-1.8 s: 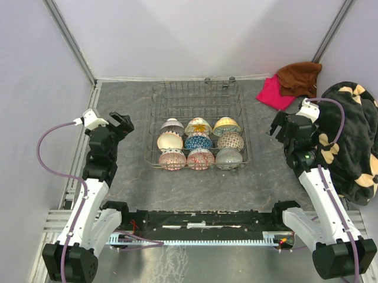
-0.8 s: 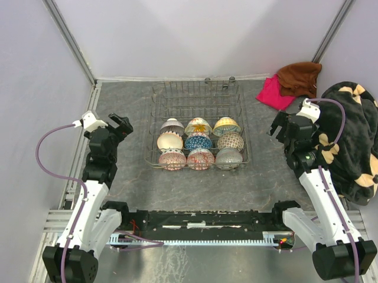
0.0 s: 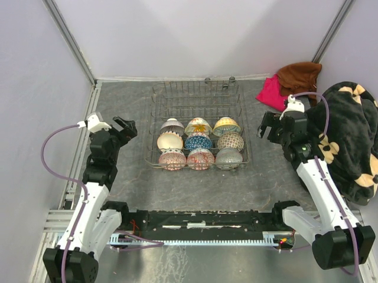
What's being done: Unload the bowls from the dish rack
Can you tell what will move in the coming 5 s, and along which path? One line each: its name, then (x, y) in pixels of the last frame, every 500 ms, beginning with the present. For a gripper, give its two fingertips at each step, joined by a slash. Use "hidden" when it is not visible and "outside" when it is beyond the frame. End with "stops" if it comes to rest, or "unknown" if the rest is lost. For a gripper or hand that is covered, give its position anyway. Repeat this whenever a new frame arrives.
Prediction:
wire dish rack: (198, 125) (198, 125) (198, 125) (198, 125) (198, 125) (198, 125) (198, 125) (198, 125) (196, 125) (191, 122) (180, 117)
yellow bowl with blue pattern: (226, 126) (226, 126) (226, 126) (226, 126) (226, 126) (226, 126) (226, 126) (226, 126) (223, 127) (215, 128) (202, 125)
orange flower bowl: (198, 127) (198, 127) (198, 127) (198, 127) (198, 127) (198, 127) (198, 127) (198, 127) (195, 126) (189, 124) (176, 119)
grey ribbed bowl: (172, 127) (172, 127) (172, 127) (172, 127) (172, 127) (172, 127) (172, 127) (172, 127) (170, 125) (164, 120) (153, 113)
cream bowl with dark stripes: (170, 141) (170, 141) (170, 141) (170, 141) (170, 141) (170, 141) (170, 141) (170, 141) (167, 138) (159, 132) (147, 124)
blue patterned bowl: (198, 142) (198, 142) (198, 142) (198, 142) (198, 142) (198, 142) (198, 142) (198, 142) (194, 141) (185, 138) (171, 132)
brown lattice bowl: (230, 142) (230, 142) (230, 142) (230, 142) (230, 142) (230, 142) (230, 142) (230, 142) (226, 143) (216, 144) (201, 140)
pink patterned bowl: (172, 159) (172, 159) (172, 159) (172, 159) (172, 159) (172, 159) (172, 159) (172, 159) (167, 157) (157, 149) (143, 141)
red patterned bowl: (200, 159) (200, 159) (200, 159) (200, 159) (200, 159) (200, 159) (200, 159) (200, 159) (195, 158) (183, 155) (167, 148)
grey speckled bowl: (229, 159) (229, 159) (229, 159) (229, 159) (229, 159) (229, 159) (229, 159) (229, 159) (223, 159) (211, 160) (193, 155)
robot's left gripper: (117, 131)/(133, 121) (127, 130)/(143, 123) (132, 133)/(147, 126) (136, 138)/(152, 131) (137, 140)/(153, 133) (136, 141)/(152, 134) (136, 143)/(152, 136) (130, 141)/(146, 134) (127, 143)/(143, 135) (122, 143)/(139, 134) (117, 143)/(134, 134)
robot's right gripper: (260, 129)/(279, 133) (247, 132)/(264, 134) (246, 134)/(261, 135) (247, 140)/(258, 140) (245, 143)/(253, 143) (246, 142)/(252, 142) (246, 146)/(250, 146) (244, 152)/(247, 151) (240, 155)/(243, 154) (228, 154)/(231, 153) (211, 150)/(215, 149)

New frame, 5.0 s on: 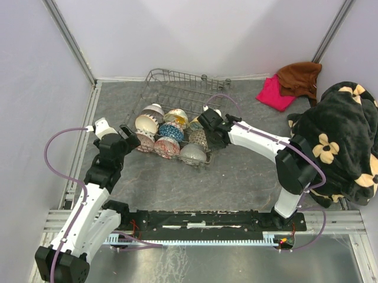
yellow bowl with blue pattern: (201, 125) (198, 125) (198, 125) (198, 125) (198, 125) (198, 125) (198, 126) (198, 130) (197, 132) stops
brown lattice bowl: (201, 140) (196, 141) (196, 141) (196, 141) (196, 141) (196, 141) (196, 142) (195, 146) (193, 148) stops
pink patterned bowl: (143, 141) (139, 137) stops
red patterned bowl: (167, 147) (161, 145) (161, 145) (161, 145) (161, 145) (161, 145) (161, 145) (159, 147) stops
grey speckled bowl: (193, 154) (186, 154) (186, 154) (186, 154) (186, 154) (186, 154) (186, 154) (183, 158) (180, 160) stops
robot's right gripper: (211, 150)/(215, 149) (201, 152)/(209, 150) (199, 140)/(212, 139) (218, 118)/(230, 119) (215, 115)/(224, 115) (218, 121)/(221, 121) (218, 122)/(219, 122) (217, 128)/(219, 128) (216, 132)/(219, 132) (216, 134)/(228, 134) (224, 128)/(243, 126)

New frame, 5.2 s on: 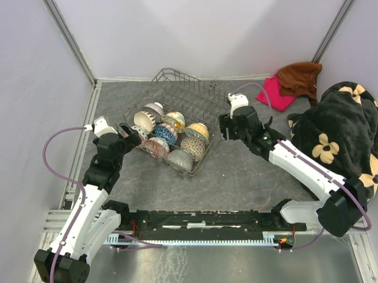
yellow bowl with blue pattern: (197, 133) hidden hidden (197, 133) (197, 132) (197, 131) (198, 130) (200, 129) (205, 121) (239, 95) (261, 99)
robot's left gripper: (118, 141)/(136, 131) (121, 141)/(138, 132) (121, 141)/(138, 132) (121, 141)/(138, 132) (121, 141)/(139, 132) (121, 142)/(138, 132) (121, 142)/(138, 132) (121, 142)/(138, 132) (121, 141)/(138, 132) (119, 134)/(137, 124) (121, 133)/(138, 124)
robot's right gripper: (220, 130)/(236, 126) (192, 132)/(203, 123) (193, 133)/(199, 126) (195, 132)/(200, 126) (197, 130)/(200, 126) (198, 128)/(199, 126) (201, 125)/(201, 125) (204, 126)/(204, 126) (208, 119)/(208, 119) (242, 92)/(242, 92) (281, 98)/(281, 98)

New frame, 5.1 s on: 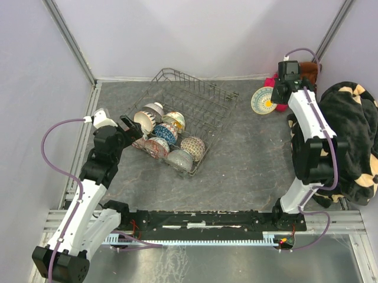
yellow bowl with blue pattern: (264, 100) (258, 106) (256, 109) (258, 109) (258, 109) hidden (258, 109) stops
robot's left gripper: (121, 134)/(138, 124) (121, 134)/(139, 124) (121, 132)/(139, 122) (120, 131)/(138, 122) (119, 131)/(137, 122) (122, 133)/(139, 123) (123, 135)/(140, 126) (110, 139)/(126, 127) (105, 140)/(121, 127) stops
robot's right gripper: (277, 102)/(277, 102) (266, 112)/(266, 112) (266, 112)/(267, 112) (265, 111)/(271, 113) (255, 99)/(264, 101) (196, 112)/(205, 107) (173, 119)/(179, 111) (175, 123)/(178, 118) (177, 123)/(179, 119) (177, 119)/(178, 117) (179, 115)/(179, 115)

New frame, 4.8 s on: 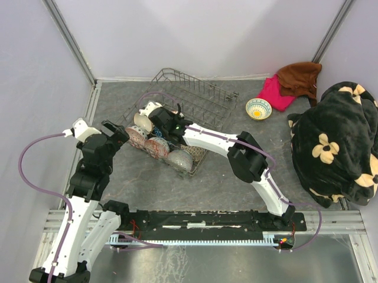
orange flower bowl: (173, 122) (174, 120) (176, 117) (177, 108) (227, 73) (268, 74) (261, 92) (259, 103) (259, 107) stops
robot's left gripper: (105, 140)/(122, 127) (106, 140)/(122, 126) (105, 140)/(122, 126) (105, 140)/(121, 126) (108, 139)/(124, 125) (114, 135)/(131, 123) stops
robot's right gripper: (178, 116)/(178, 116) (179, 115)/(179, 115) (179, 114)/(179, 114) (180, 103)/(180, 103) (231, 68)/(231, 68) (284, 83)/(284, 83) (272, 96)/(272, 96) (269, 110)/(269, 110) (270, 111)/(270, 111) (269, 111)/(270, 112) (268, 113)/(273, 117)

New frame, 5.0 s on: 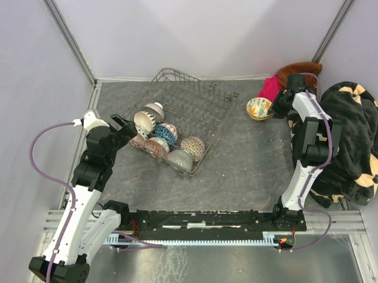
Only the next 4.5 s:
robot's left gripper: (116, 134)/(132, 122) (116, 134)/(132, 122) (113, 136)/(130, 123) (105, 139)/(121, 125) stops
robot's right gripper: (268, 114)/(273, 117) (262, 96)/(272, 100) (192, 98)/(201, 94) (156, 108)/(164, 100) (153, 115)/(160, 108) (155, 113)/(161, 107) (155, 112)/(161, 107) (159, 109)/(161, 107) (158, 108)/(159, 107) (158, 106)/(158, 105)

